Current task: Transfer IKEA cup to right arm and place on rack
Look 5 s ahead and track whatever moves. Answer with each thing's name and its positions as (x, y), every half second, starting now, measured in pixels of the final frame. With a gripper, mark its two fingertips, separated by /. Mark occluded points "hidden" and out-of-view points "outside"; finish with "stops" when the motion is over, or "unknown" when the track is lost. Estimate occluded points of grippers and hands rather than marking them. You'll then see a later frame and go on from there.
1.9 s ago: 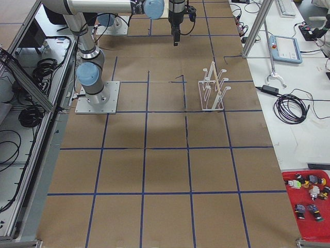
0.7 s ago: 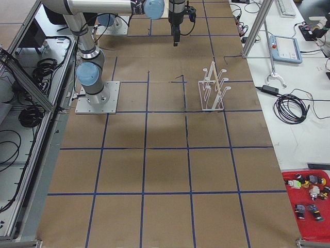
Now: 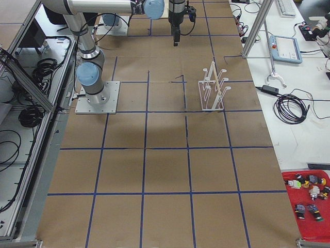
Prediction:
robot's left gripper: outside outside outside outside/(172, 5) (172, 6)/(171, 12) (171, 7)/(171, 13) (171, 10)/(171, 11) (173, 5)/(173, 5) outside outside outside
robot's right gripper: (173, 36)/(176, 46) (173, 36)/(176, 46) (173, 36)/(176, 46) (173, 36)/(176, 46) (173, 36)/(176, 46) (173, 36)/(175, 46) (173, 36)/(175, 46) (174, 35)/(176, 46) (181, 32)/(184, 43) (182, 22)/(185, 36) (184, 14)/(184, 29)

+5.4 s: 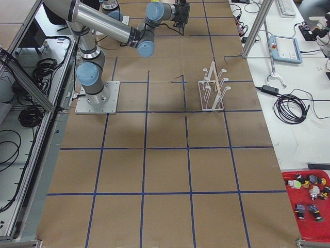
white cup: hidden hidden hidden hidden (187, 9) (186, 11) (186, 12) (187, 14) (189, 14) stops
robot's left gripper: outside outside outside (185, 1)/(185, 1) (182, 8)/(182, 8) (182, 10)/(181, 10) (181, 10)/(181, 10) (183, 12)/(183, 12) (187, 9)/(187, 9) (186, 11)/(186, 11) (186, 13)/(186, 13)
robot's right gripper: (189, 5)/(186, 22) (188, 1)/(185, 17) outside/(186, 14) outside/(186, 14) outside/(186, 13) (191, 7)/(189, 23) (189, 20)/(184, 33) (187, 21)/(179, 31) (189, 15)/(182, 26) (192, 12)/(184, 23) (195, 11)/(188, 22)

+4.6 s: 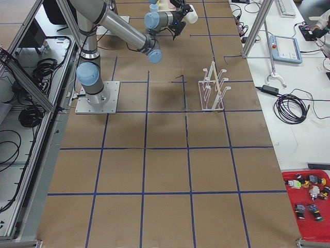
white cup: (191, 14) (191, 15) (191, 16) (192, 16) (194, 16) (196, 15) (201, 18) (211, 30) (221, 41) (226, 50) (228, 57)
robot's left gripper: (186, 12)/(186, 12) (186, 13)/(186, 13) (186, 12)/(186, 12) (186, 12)/(186, 12) (188, 12)/(184, 11) (190, 9)/(181, 7) (191, 2)/(183, 1) (195, 3)/(190, 1) (195, 5)/(196, 7) outside/(188, 4) outside
robot's right gripper: (193, 11)/(185, 23) (196, 11)/(188, 22) (197, 12)/(189, 23) (197, 13)/(191, 21) (197, 12)/(191, 20) (198, 11)/(192, 20) (206, 14)/(202, 24) (215, 24)/(214, 36) (224, 35)/(227, 45) (230, 48)/(233, 55) (232, 56)/(235, 64)

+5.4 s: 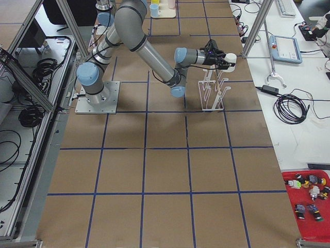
white cup: (229, 63) (228, 64) (226, 65) (224, 71) (222, 76) stops
robot's left gripper: outside outside outside outside outside/(158, 0) (157, 2)/(156, 8) (154, 6)/(154, 11) (154, 7)/(153, 12) (154, 10)/(153, 12) (156, 8)/(156, 8) outside
robot's right gripper: (232, 57)/(235, 65) (229, 59)/(232, 66) (228, 60)/(231, 68) (227, 58)/(231, 68) (229, 51)/(233, 61) (228, 36)/(234, 45) (221, 20)/(226, 32) (216, 9)/(219, 25) (214, 7)/(213, 24) (212, 7)/(211, 24) (211, 8)/(207, 24)

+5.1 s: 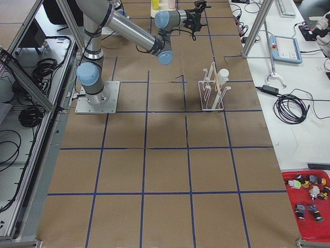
light blue cup: hidden hidden hidden hidden (204, 4) (202, 4) (197, 6) (195, 9) (195, 12) stops
robot's left gripper: outside outside outside outside outside (193, 5)/(193, 5) (191, 5)/(191, 5) (190, 10)/(189, 10) stops
robot's right gripper: (211, 8)/(207, 24) (211, 8)/(207, 24) (211, 9)/(207, 24) (208, 11)/(202, 26) (206, 11)/(199, 24) (206, 11)/(199, 24) (207, 14)/(200, 27) (206, 13)/(200, 26) (206, 13)/(200, 26) (204, 15)/(198, 27) (202, 11)/(196, 24)

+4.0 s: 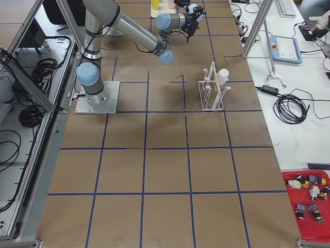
light blue cup: (195, 12) (196, 13) (196, 14) (196, 14) (196, 14) (196, 14) (196, 14) (197, 15) (199, 16) (201, 17) (205, 23)
robot's left gripper: (190, 12)/(189, 12) (190, 12)/(189, 12) (190, 12)/(189, 12) (190, 12)/(190, 12) (190, 12)/(190, 12) (190, 12)/(190, 12) (190, 11)/(190, 12) (190, 11)/(189, 11) (193, 10)/(186, 10) (194, 2)/(186, 2) outside
robot's right gripper: (206, 14)/(200, 27) (204, 14)/(198, 27) (202, 11)/(196, 24) (202, 9)/(196, 22) (202, 10)/(196, 22) (202, 10)/(196, 22) (201, 10)/(196, 19) (201, 9)/(196, 18) (201, 9)/(196, 18) (204, 12)/(199, 21) (212, 17)/(208, 27)

